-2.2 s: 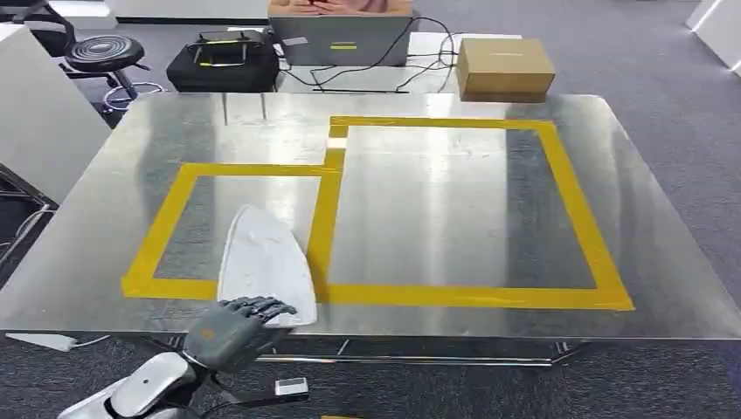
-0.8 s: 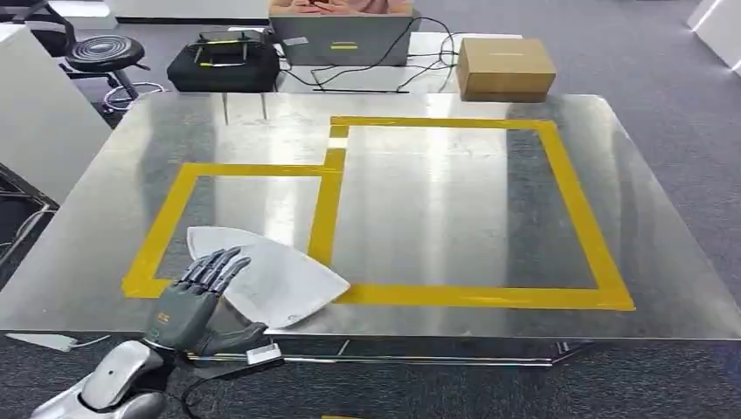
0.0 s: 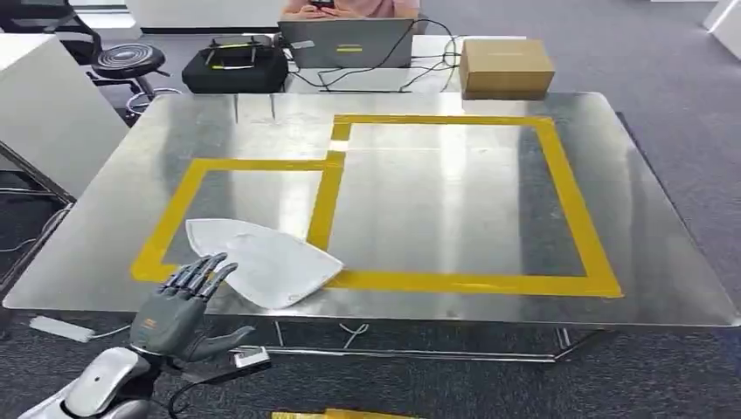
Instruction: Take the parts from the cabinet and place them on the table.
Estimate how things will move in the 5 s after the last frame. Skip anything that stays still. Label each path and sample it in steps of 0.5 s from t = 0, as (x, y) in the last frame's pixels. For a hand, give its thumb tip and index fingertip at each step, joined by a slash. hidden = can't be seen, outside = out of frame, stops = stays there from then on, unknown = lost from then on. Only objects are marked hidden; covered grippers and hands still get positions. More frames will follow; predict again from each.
white triangular plastic panel: (263, 262) (289, 237) (289, 208) (316, 178) (313, 154) (335, 128) (336, 110) (351, 95) (350, 85) (361, 66) (359, 49)
left robot hand: (254, 329)/(236, 265) (240, 322)/(219, 260) (212, 323)/(183, 265) (181, 340)/(141, 301) (179, 374)/(135, 356) (170, 392)/(127, 383) (175, 403)/(132, 399) outside outside outside outside

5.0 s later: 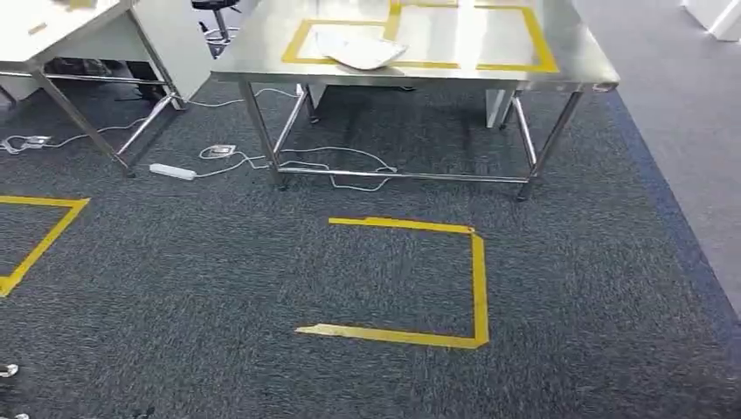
white triangular plastic panel: (359, 49) (374, 35) (374, 28) (372, 26) (374, 24) (429, 23) (526, 27) (641, 40) hidden hidden hidden

